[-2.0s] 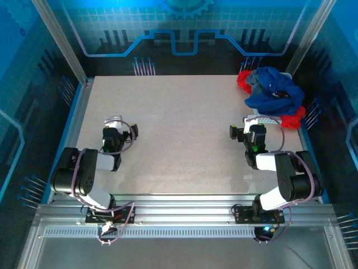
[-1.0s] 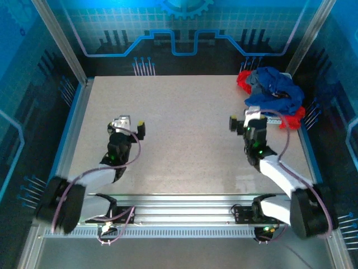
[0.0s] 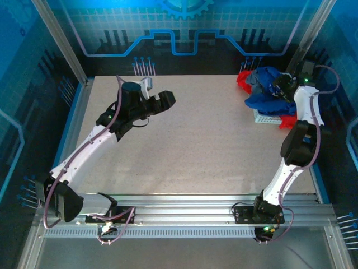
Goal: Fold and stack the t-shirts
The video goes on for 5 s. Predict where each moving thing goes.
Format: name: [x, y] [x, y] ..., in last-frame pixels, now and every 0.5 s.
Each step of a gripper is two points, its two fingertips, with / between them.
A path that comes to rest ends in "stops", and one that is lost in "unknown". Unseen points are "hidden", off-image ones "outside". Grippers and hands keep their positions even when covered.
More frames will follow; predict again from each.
blue t-shirt with panda print: [276, 92] [271, 84] [261, 64] [199, 105] [167, 129] [168, 127] [169, 125] stops
robot's left gripper: [161, 103]/[174, 97] [161, 105]/[173, 99] [160, 106]/[171, 100] [129, 114]/[144, 107] [140, 152]/[152, 145] [174, 170]/[185, 163] [173, 157]/[173, 157] [170, 153]/[170, 153] [162, 142]/[162, 142] [160, 134]/[167, 129] [150, 157]/[155, 152]
robot's right gripper: [275, 84]/[284, 96] [281, 83]/[281, 83] [269, 18]/[269, 18] [142, 84]/[144, 84] [152, 103]/[162, 105] [214, 110]/[223, 114] [215, 114]/[224, 118] [215, 115]/[224, 118] [198, 118]/[207, 121] [190, 126]/[198, 128] [183, 149]/[190, 151]

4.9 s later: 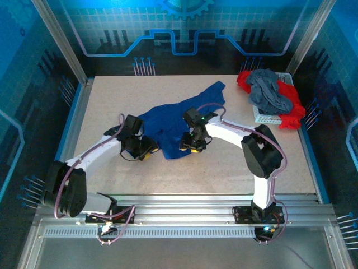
blue t-shirt with panda print: [167, 124] [167, 124] [167, 124] [167, 123] [168, 128] [169, 133] stops
robot's left gripper: [150, 154]/[156, 150] [150, 155]/[155, 151] [150, 154]/[157, 148] [148, 161]/[154, 155] [148, 162]/[154, 157] [158, 170]/[165, 165] [169, 165]/[176, 162] [158, 165]/[165, 162] [162, 165]/[169, 161] [176, 160]/[183, 158] [178, 160]/[187, 158]
robot's right gripper: [183, 149]/[192, 151] [185, 149]/[193, 151] [187, 150]/[188, 150] [189, 141]/[189, 141] [183, 149]/[183, 149] [196, 143]/[197, 143] [196, 136]/[196, 136] [188, 148]/[189, 148] [192, 142]/[193, 142] [194, 135]/[194, 135] [195, 136]/[195, 136]

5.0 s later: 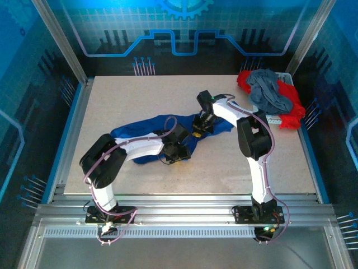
blue t-shirt with panda print: [169, 134] [169, 134] [164, 133] [159, 140] [159, 140] [159, 140] [159, 140] [159, 140] [159, 140] [164, 131] [161, 101]
robot's left gripper: [178, 160]/[187, 158] [176, 154]/[176, 154] [120, 154]/[120, 154] [109, 152]/[109, 152] [111, 150]/[111, 150] [112, 149]/[113, 149] [113, 149]/[113, 149] [115, 148]/[115, 148] [115, 148]/[115, 148] [118, 133]/[119, 133] [95, 56]/[95, 56]
robot's right gripper: [195, 136]/[195, 136] [198, 137]/[199, 138] [219, 131]/[228, 137] [223, 122]/[231, 127] [219, 123]/[223, 127] [219, 119]/[223, 122] [220, 121]/[225, 124] [220, 123]/[224, 125] [221, 121]/[221, 121] [220, 98]/[221, 98] [231, 37]/[232, 37]

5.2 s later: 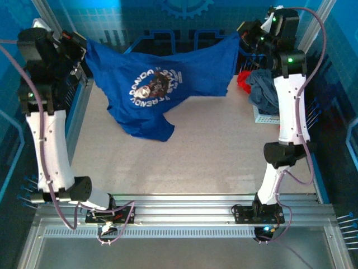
blue t-shirt with panda print: [157, 84] [161, 108] [165, 131] [168, 146] [165, 136] [157, 104] [156, 119] [155, 125] [152, 120] [150, 114] [149, 124]
robot's left gripper: [80, 38]/[80, 38] [110, 149]/[110, 148] [119, 165]/[119, 165] [120, 163]/[120, 163] [119, 139]/[119, 139] [75, 62]/[75, 62] [39, 40]/[39, 40] [93, 27]/[93, 27] [68, 14]/[68, 14] [129, 164]/[129, 164] [131, 163]/[131, 162]
robot's right gripper: [239, 29]/[239, 29] [229, 148]/[229, 148] [224, 164]/[236, 171] [224, 179]/[235, 185] [214, 141]/[215, 141] [226, 73]/[227, 73] [243, 73]/[243, 73] [220, 54]/[220, 55] [238, 21]/[238, 21] [216, 139]/[226, 146] [224, 157]/[230, 161]

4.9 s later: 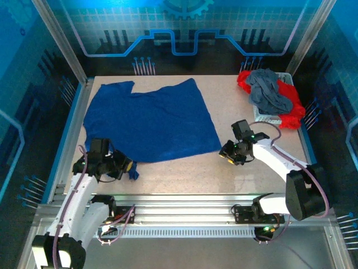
blue t-shirt with panda print: [149, 124] [149, 124] [153, 125] [158, 126] [161, 126] [162, 125] [162, 125] [162, 125] [162, 125] [163, 126] [166, 129]
robot's left gripper: [131, 164]/[131, 164] [131, 163]/[131, 163] [130, 163]/[131, 163] [133, 160]/[133, 160] [130, 151]/[130, 150] [122, 134]/[122, 133] [122, 136]/[122, 136] [123, 137]/[123, 137] [123, 137]/[123, 137] [124, 137]/[125, 137] [125, 142]/[125, 142]
robot's right gripper: [222, 155]/[228, 159] [220, 148]/[224, 152] [219, 143]/[220, 144] [234, 138]/[234, 139] [229, 142]/[229, 142] [221, 128]/[223, 130] [226, 131]/[230, 135] [222, 130]/[226, 133] [224, 131]/[225, 132] [227, 130]/[227, 131] [231, 152]/[233, 153]

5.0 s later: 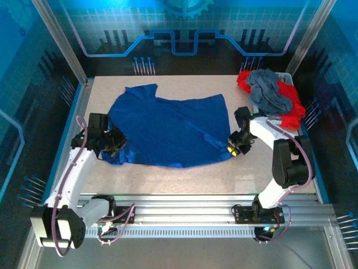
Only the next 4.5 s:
blue t-shirt with panda print: [166, 129] [167, 130] [163, 118] [164, 92] [156, 101] [168, 142] [169, 132] [170, 123] [169, 136] [172, 140]
robot's left gripper: [125, 142]/[125, 142] [126, 146]/[126, 146] [123, 139]/[123, 139] [92, 62]/[92, 62] [42, 43]/[42, 42] [103, 68]/[103, 68] [83, 23]/[83, 22] [95, 96]/[95, 96] [121, 163]/[121, 163] [117, 161]/[117, 161]
robot's right gripper: [231, 151]/[233, 153] [233, 155]/[233, 156] [235, 148]/[235, 148] [246, 67]/[246, 67] [269, 64]/[270, 64] [234, 91]/[235, 91] [244, 53]/[244, 53] [239, 95]/[239, 96] [224, 159]/[224, 159] [233, 156]/[239, 164]

